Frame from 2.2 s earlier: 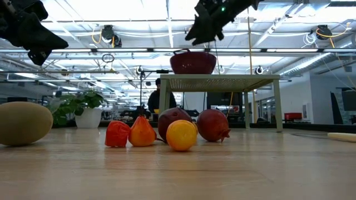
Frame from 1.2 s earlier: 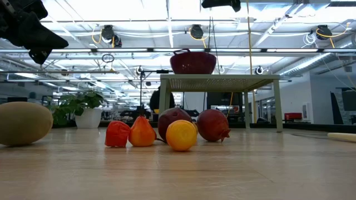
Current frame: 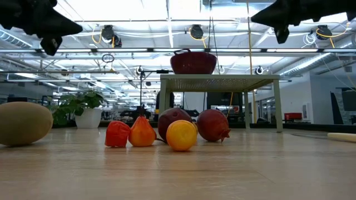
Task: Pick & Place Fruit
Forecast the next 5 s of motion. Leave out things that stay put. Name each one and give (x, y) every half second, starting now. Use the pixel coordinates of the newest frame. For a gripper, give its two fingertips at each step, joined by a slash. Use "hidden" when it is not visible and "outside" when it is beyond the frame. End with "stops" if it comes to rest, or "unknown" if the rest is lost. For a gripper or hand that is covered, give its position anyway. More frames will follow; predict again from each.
robot's left gripper: (82, 28)/(82, 28) (96, 21)/(96, 21) (77, 20)/(77, 20) (27, 35)/(27, 35) (0, 40)/(0, 39) outside outside (45, 35)/(46, 34) (54, 7)/outside (48, 25)/outside (55, 37)/(82, 4)
robot's right gripper: (252, 19)/(252, 19) (260, 25)/(260, 25) (263, 29)/(263, 29) (263, 29)/(263, 29) (263, 28)/(263, 28) (263, 28)/(263, 29) (263, 31)/(263, 31) stops

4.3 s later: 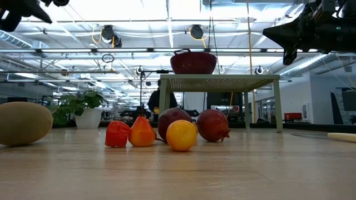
tan oval fruit: (18, 123) (18, 123) (18, 123) (18, 123) (18, 123) (21, 124) (24, 124) (31, 123) (32, 123) (29, 123) (50, 119)
robot's left gripper: (49, 19)/outside (61, 23)/outside (37, 54)/(71, 30) (0, 102)/(45, 90) outside/(44, 104) outside/(34, 128) outside/(38, 130) (13, 135)/(53, 128) (8, 145)/(48, 140) (10, 145)/(49, 140) (16, 144)/(50, 139)
robot's right gripper: (263, 32)/(262, 33) (263, 32)/(262, 33) (262, 33)/(262, 33) (262, 38)/(262, 38) (261, 41)/(261, 41) (261, 41)/(261, 42) stops

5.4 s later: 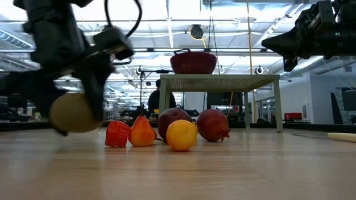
tan oval fruit: (76, 113) (127, 67) (153, 40) (160, 20) (180, 28) (190, 41) (194, 44) hidden hidden hidden hidden
robot's left gripper: (72, 135)/(101, 122) (133, 78)/(152, 60) (160, 53)/(169, 37) (163, 30)/(171, 18) (182, 34)/(191, 26) (192, 47)/(201, 41) (196, 47)/(204, 44) (197, 52)/(205, 50) (198, 55)/(204, 54) (197, 57)/(203, 57) (196, 57)/(202, 58)

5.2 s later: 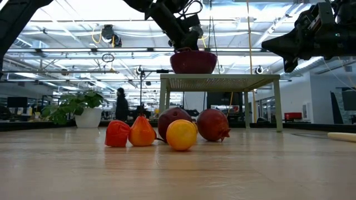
robot's left gripper: (195, 57)/(202, 59) (194, 48)/(200, 50) (182, 14)/(191, 8) (178, 5)/outside outside outside (184, 41)/(200, 16) (175, 73)/(193, 59) (172, 83)/(190, 80) (173, 94)/(191, 95) (174, 101)/(191, 104)

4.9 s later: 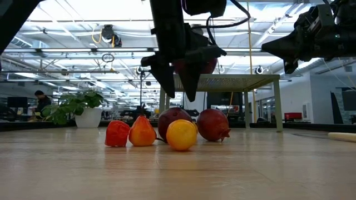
tan oval fruit: hidden hidden hidden hidden hidden hidden hidden hidden (177, 100) (166, 53) (166, 23)
robot's left gripper: (174, 99)/(192, 102) (173, 106)/(190, 112) (172, 110)/(188, 116) (167, 119)/(182, 127) (169, 120)/(185, 127) (169, 129)/(185, 136) (169, 129)/(185, 137) (171, 131)/(182, 136) (171, 111)/(180, 113) (163, 62)/(172, 58) (168, 29)/(178, 21)

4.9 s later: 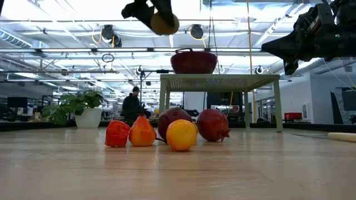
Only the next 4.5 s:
tan oval fruit: (165, 24) (174, 20) (183, 16) (189, 29) (190, 41) hidden hidden hidden hidden hidden
robot's left gripper: (163, 34)/(173, 27) (184, 18)/(193, 9) (182, 23)/(192, 16) (189, 34)/(198, 28) (190, 46)/(199, 41) (187, 51)/(196, 46) (187, 58)/(196, 54) (186, 59)/(195, 56) (182, 60)/(193, 58) (183, 59)/(193, 58)

